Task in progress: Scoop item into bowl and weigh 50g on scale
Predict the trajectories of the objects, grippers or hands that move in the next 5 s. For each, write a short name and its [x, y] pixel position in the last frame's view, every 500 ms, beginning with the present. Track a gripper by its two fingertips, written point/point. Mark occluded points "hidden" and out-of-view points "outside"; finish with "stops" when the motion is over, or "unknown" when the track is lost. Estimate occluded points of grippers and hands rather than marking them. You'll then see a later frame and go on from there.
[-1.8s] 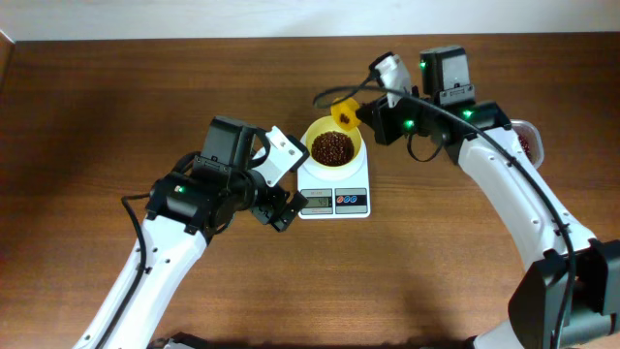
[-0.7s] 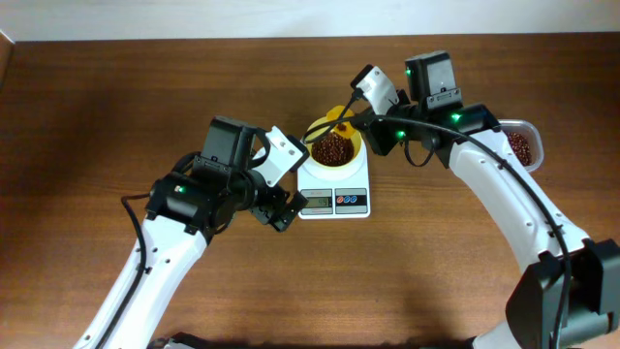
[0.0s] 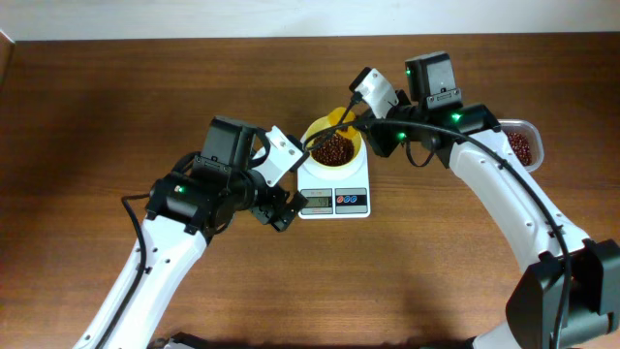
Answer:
yellow measuring scoop: [355, 123] [354, 123] [354, 122] [353, 123] [361, 120] [440, 116] [523, 130] [533, 123] [543, 120] [547, 123] [511, 131]
robot's right gripper: [356, 126]/[356, 125] [355, 124]/[355, 124] [355, 124]/[355, 123] [355, 123]/[355, 123] [351, 125]/[351, 125] [453, 111]/[453, 111] [536, 137]/[536, 137] [530, 127]/[530, 127] [557, 118]/[557, 118] [552, 121]/[552, 121] [515, 127]/[515, 127]

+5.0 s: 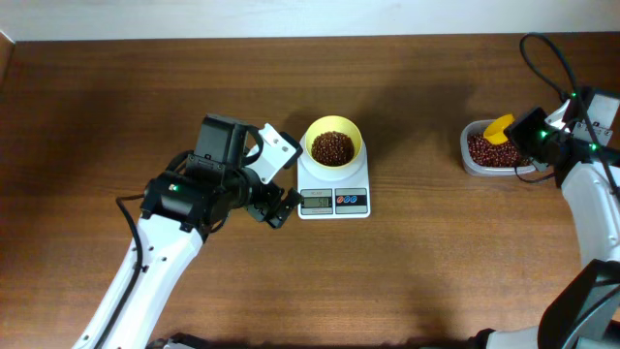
yellow measuring scoop: [511, 131] [500, 152] stops
robot's left gripper: [263, 166]/[300, 199] [263, 166]/[300, 199] [263, 166]/[300, 199] [263, 166]/[300, 198] [263, 166]/[300, 199] [263, 166]/[300, 199] [263, 166]/[300, 199] [263, 166]/[300, 199] [271, 164]/[309, 193] [293, 204]/[339, 206] [290, 203]/[337, 204]
robot's right gripper: [515, 127]/[515, 127] [503, 150]/[503, 150] [488, 134]/[515, 163] [489, 133]/[528, 153] [496, 166]/[546, 174] [536, 115]/[605, 116] [522, 139]/[585, 142] stops

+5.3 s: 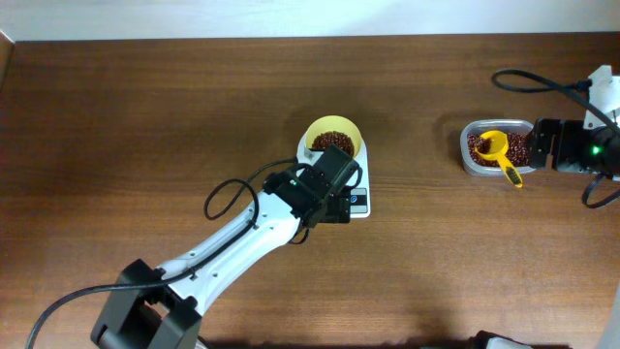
robot's left gripper: [290, 203]/[337, 204] [244, 195]/[295, 199] [187, 189]/[240, 195] [167, 203]/[221, 205] [175, 211]/[227, 213] stops
robot's right gripper: [522, 139]/[585, 142] [522, 139]/[585, 142] [522, 139]/[585, 142] [522, 139]/[585, 142] [522, 139]/[585, 142] [521, 139]/[585, 142] [522, 139]/[585, 142] [502, 131]/[563, 125] [449, 191]/[504, 179] [446, 215]/[499, 205] [449, 213]/[502, 206]

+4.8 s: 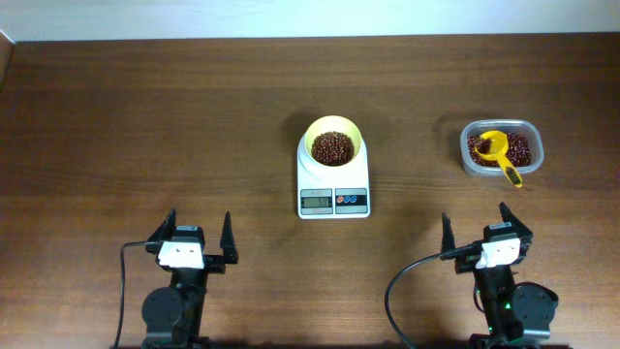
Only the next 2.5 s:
robot's right gripper: [446, 214]/[499, 205] [463, 208]/[516, 211] stops

